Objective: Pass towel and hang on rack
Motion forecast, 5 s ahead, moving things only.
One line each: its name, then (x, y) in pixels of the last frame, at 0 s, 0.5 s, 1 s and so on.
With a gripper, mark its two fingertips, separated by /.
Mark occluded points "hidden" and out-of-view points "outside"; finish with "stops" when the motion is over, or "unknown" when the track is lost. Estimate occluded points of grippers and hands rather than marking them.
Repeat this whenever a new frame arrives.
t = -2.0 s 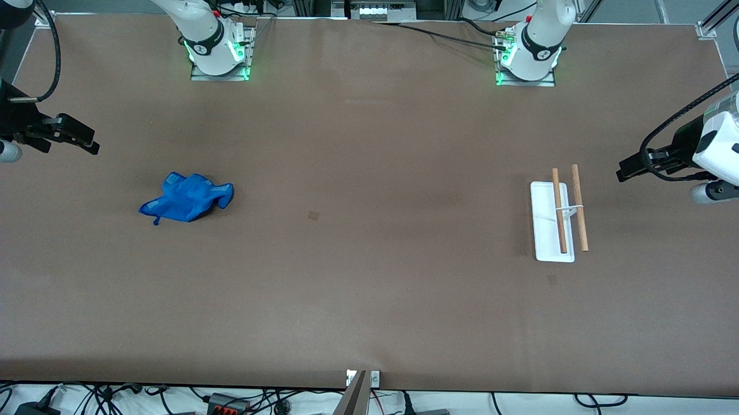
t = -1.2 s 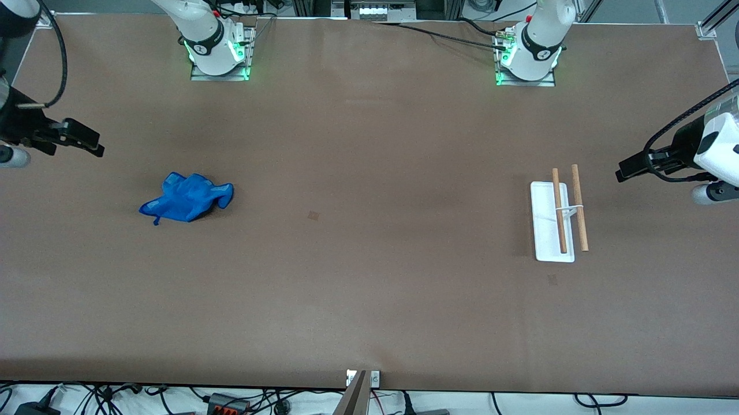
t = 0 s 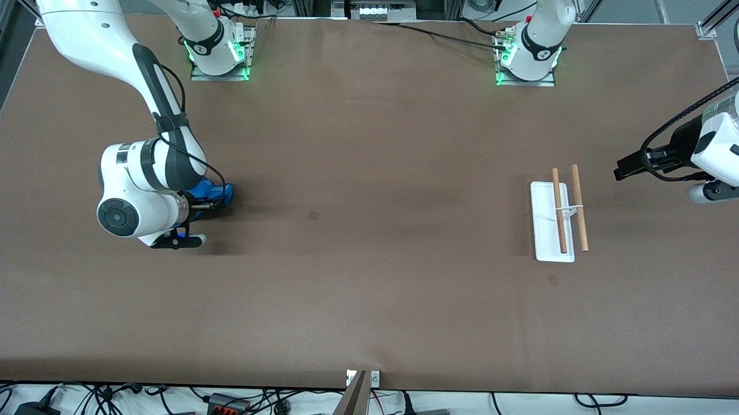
blue towel: (188, 198) (188, 198) (188, 198) (190, 199) (210, 205) (247, 214) (323, 202) (383, 181) (410, 175) (421, 173) (419, 173)
robot's left gripper: (617, 175)/(660, 169) (617, 175)/(660, 169) (617, 175)/(660, 169) (617, 175)/(660, 169) (617, 175)/(660, 169) (615, 177)/(658, 170) (589, 175)/(627, 171) (546, 187)/(574, 196) (475, 181)/(500, 204) (469, 177)/(490, 209) (463, 187)/(474, 222)
robot's right gripper: (185, 202)/(217, 202) (191, 198)/(221, 208) (190, 190)/(218, 202) (200, 190)/(213, 196) (205, 195)/(206, 195) (218, 196)/(219, 196) (309, 177)/(310, 177) (374, 157)/(375, 156) (412, 149)/(413, 149) stops

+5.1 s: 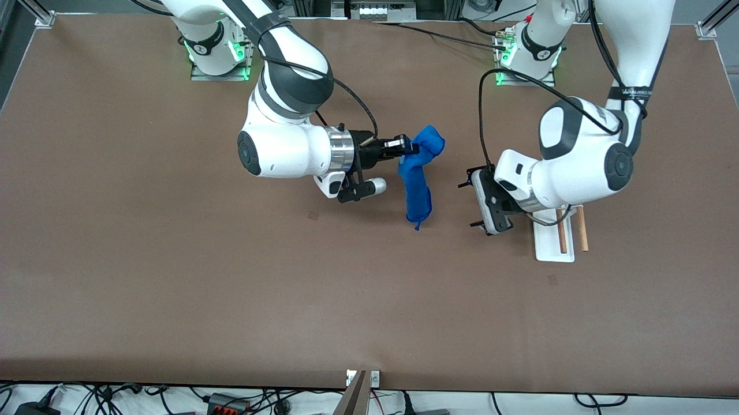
robot's left gripper: (461, 187)/(472, 222) (453, 187)/(460, 223) (448, 199)/(447, 233) (427, 203)/(424, 236) (410, 196)/(403, 228) (428, 199)/(417, 229) (433, 199)/(420, 227) (434, 193)/(418, 219) (428, 181)/(410, 208) (401, 165)/(383, 192) (396, 174)/(387, 188)

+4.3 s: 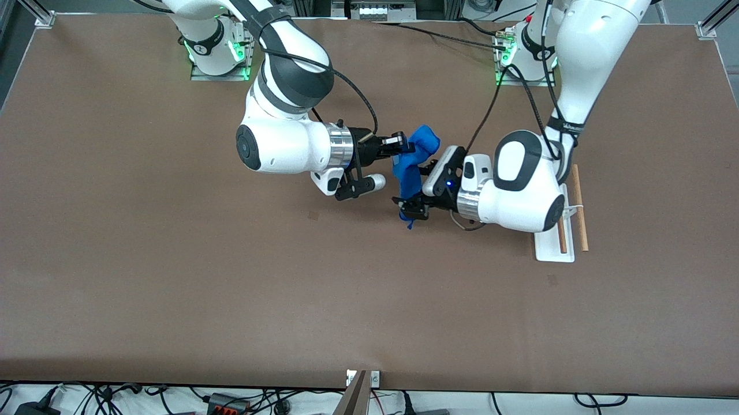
blue towel: (413, 172) (417, 182) (421, 193) (427, 203) (474, 198) (520, 192) (558, 190) (564, 204) stops
robot's left gripper: (412, 171)/(395, 199) (396, 167)/(383, 188) (403, 193)/(402, 197) (422, 205)/(422, 208) (483, 195)/(484, 198) (527, 170)/(529, 172) (565, 160)/(567, 163) (575, 175)/(577, 177) (576, 180)/(579, 182) (587, 186)/(589, 189) (587, 187)/(595, 196)
robot's right gripper: (411, 149)/(412, 148) (411, 148)/(412, 148) (411, 149)/(412, 148) (396, 155)/(414, 147) (317, 193)/(350, 182) (232, 208)/(269, 204) (147, 218)/(186, 223) (59, 197)/(99, 204) (36, 173)/(82, 177) (52, 156)/(97, 159) (50, 157)/(95, 160)

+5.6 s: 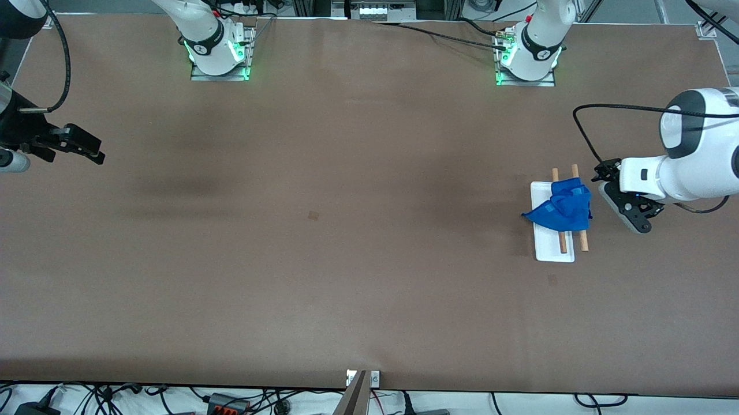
robot's left gripper: (595, 180)/(618, 208) (606, 179)/(632, 207) (604, 170)/(636, 194) (618, 168)/(659, 168) (600, 162)/(642, 161) (605, 159)/(647, 154) (596, 158)/(638, 151) (594, 151)/(635, 143) (616, 147)/(658, 141) (612, 138)/(656, 132) (607, 141)/(650, 137)
robot's right gripper: (55, 158)/(100, 160) (48, 157)/(93, 160) (50, 156)/(96, 157) (49, 154)/(95, 156) (59, 144)/(104, 146) stops

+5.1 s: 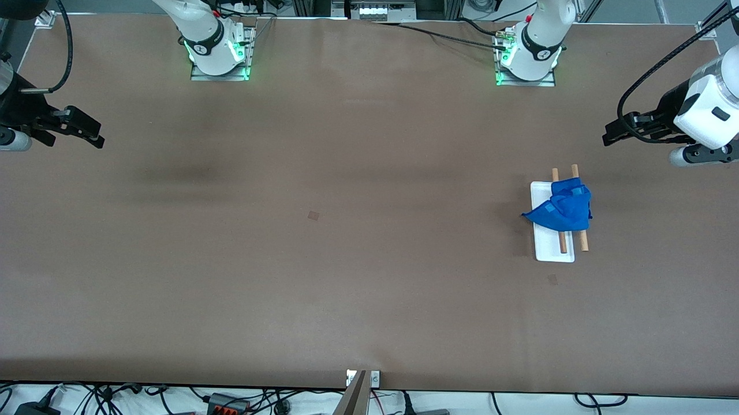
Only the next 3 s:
robot's left gripper: (605, 141)/(648, 137) (606, 140)/(650, 139) (607, 140)/(651, 140) (592, 135)/(637, 137) (593, 129)/(639, 131) (602, 124)/(647, 125) (603, 124)/(648, 126)

